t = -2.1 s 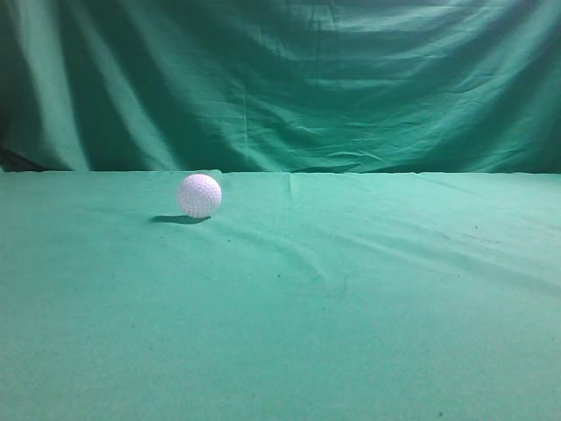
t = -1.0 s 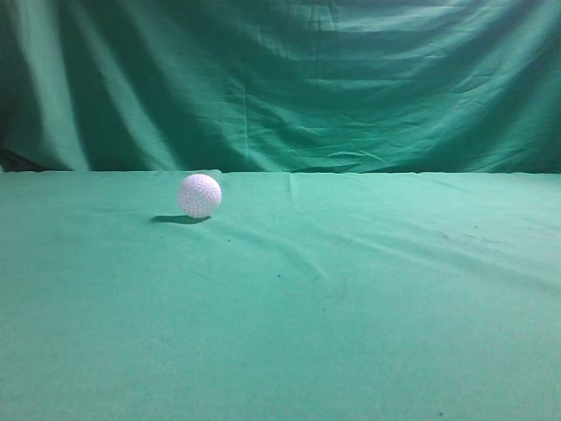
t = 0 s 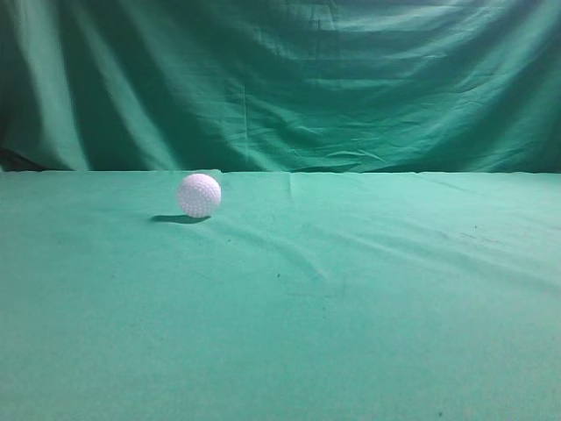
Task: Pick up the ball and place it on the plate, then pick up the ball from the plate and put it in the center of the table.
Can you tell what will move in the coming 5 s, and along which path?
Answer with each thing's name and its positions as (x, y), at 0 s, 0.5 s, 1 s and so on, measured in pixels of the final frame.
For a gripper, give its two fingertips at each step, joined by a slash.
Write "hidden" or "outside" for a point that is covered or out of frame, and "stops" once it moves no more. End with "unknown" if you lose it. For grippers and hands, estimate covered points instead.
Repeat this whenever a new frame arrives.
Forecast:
white dimpled ball: (199, 196) (199, 196) (199, 196) (199, 196) (199, 196) (199, 196) (199, 196) (199, 196) (199, 196) (196, 195) (179, 153)
left gripper: outside outside outside outside (150, 49)/(158, 43) (94, 126)/(104, 120) (136, 72)/(150, 66) (179, 127)/(212, 122) (165, 179)/(229, 179) (177, 201)/(221, 201) (164, 169)/(202, 166)

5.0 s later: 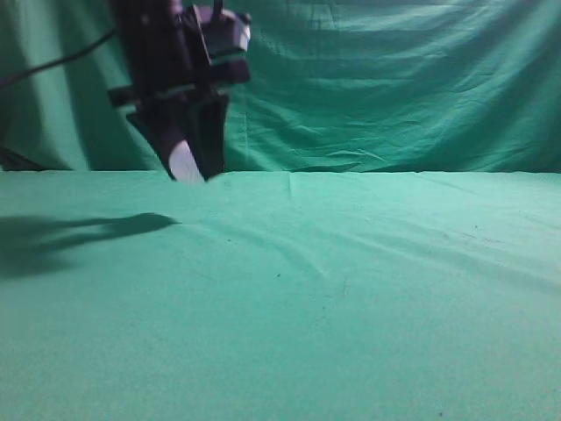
white dimpled ball: (190, 161) (47, 53) hidden hidden hidden hidden hidden (179, 236) (363, 240) (467, 236) (461, 236)
left gripper: (175, 177)/(213, 175) (30, 72)/(78, 63) outside outside outside outside outside outside outside outside outside

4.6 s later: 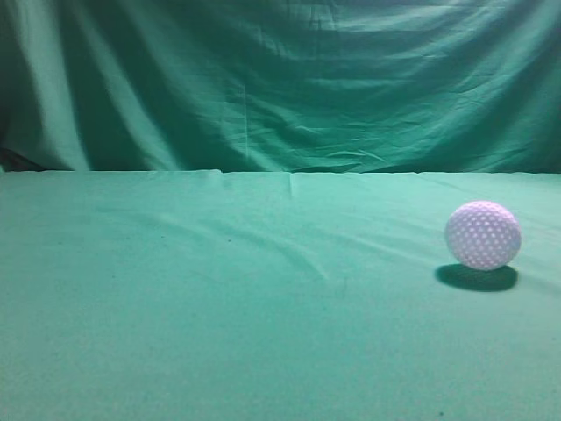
white dimpled ball: (483, 235) (455, 236) (444, 235) (445, 235) (445, 235) (443, 236) (386, 165) (270, 118) (197, 167) (185, 195) (185, 196)
right gripper: outside outside outside (487, 148)/(545, 145) (435, 192)/(505, 183) (402, 250)/(468, 237) (355, 190)/(408, 185) (242, 135)/(290, 137) (171, 185)/(216, 184) outside outside

